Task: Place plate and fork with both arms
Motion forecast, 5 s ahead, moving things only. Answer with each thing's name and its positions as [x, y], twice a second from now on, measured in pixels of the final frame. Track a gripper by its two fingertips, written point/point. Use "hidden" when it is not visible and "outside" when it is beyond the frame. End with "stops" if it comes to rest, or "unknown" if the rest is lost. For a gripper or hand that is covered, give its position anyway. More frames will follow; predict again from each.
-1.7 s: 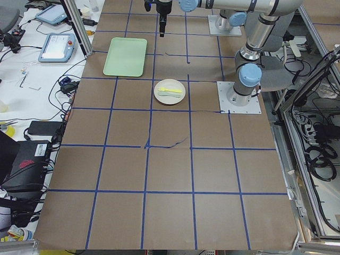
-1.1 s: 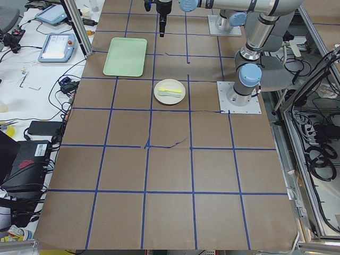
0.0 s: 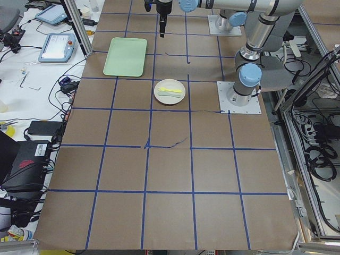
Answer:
round white plate: [169, 91] [169, 91] [169, 91] [169, 91] [169, 91] [169, 91] [169, 91] [167, 88] [161, 82] [155, 75] [143, 66]
yellow fork: [169, 90] [169, 90] [169, 90] [169, 90] [169, 90] [169, 90] [169, 90] [167, 87] [161, 80] [155, 74] hidden
pale green spoon: [169, 95] [169, 95] [169, 95] [169, 95] [169, 95] [169, 95] [169, 95] [167, 92] [161, 85] [156, 78] hidden
robot's left gripper: [162, 38]/[163, 27] [162, 38]/[163, 28] [162, 38]/[163, 28] [162, 38]/[163, 28] [163, 45]/[163, 35] [166, 83]/[163, 72] [171, 106]/[169, 95] [173, 107]/[172, 100] [172, 104]/[172, 103] [160, 92]/[160, 91] [139, 71]/[139, 71]

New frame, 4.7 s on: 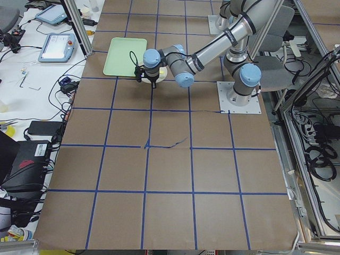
round white plate: [152, 72] [136, 62] [124, 55] stops
yellow fork: [152, 71] hidden hidden [123, 54] stops
pale green spoon: [154, 75] hidden hidden [128, 57] stops
robot's left gripper: [153, 83]/[153, 82] [130, 65]/[130, 65] [126, 63]/[126, 61] [127, 66]/[126, 57] [139, 52]/[137, 41] [162, 43]/[159, 32] [167, 44]/[165, 33] stops
robot's right gripper: [167, 1]/outside [167, 1]/outside [167, 1]/outside [167, 1]/outside [167, 1]/outside [166, 2]/outside [142, 10]/[143, 3] [122, 30]/[123, 23] [123, 45]/[121, 39] [122, 47]/[116, 41] [122, 51]/[117, 47]

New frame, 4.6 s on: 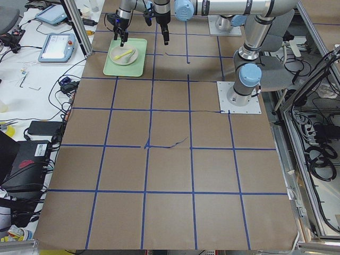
yellow fork: [123, 54] [123, 54] [123, 54] [123, 54] [124, 53] [124, 53] [125, 46] [125, 38] [126, 38] [127, 40] [129, 41]
robot's right gripper: [122, 47]/[116, 41] [122, 52]/[117, 48] [121, 56]/[117, 53] [122, 58]/[118, 54] [124, 58]/[120, 55] [124, 55]/[123, 54] [123, 50]/[123, 50] [123, 41]/[123, 40] [127, 40]/[127, 39] [126, 40]/[126, 39] [128, 42]/[128, 40]

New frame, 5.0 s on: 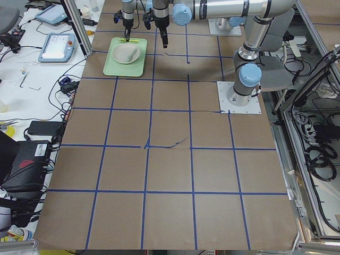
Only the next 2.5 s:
robot's left gripper: [165, 48]/[163, 38] [166, 48]/[163, 38] [166, 48]/[163, 37] [167, 46]/[164, 35] [164, 41]/[162, 31] [164, 41]/[162, 31]
robot's right gripper: [128, 42]/[128, 40] [134, 27]/[136, 20] outside outside stops

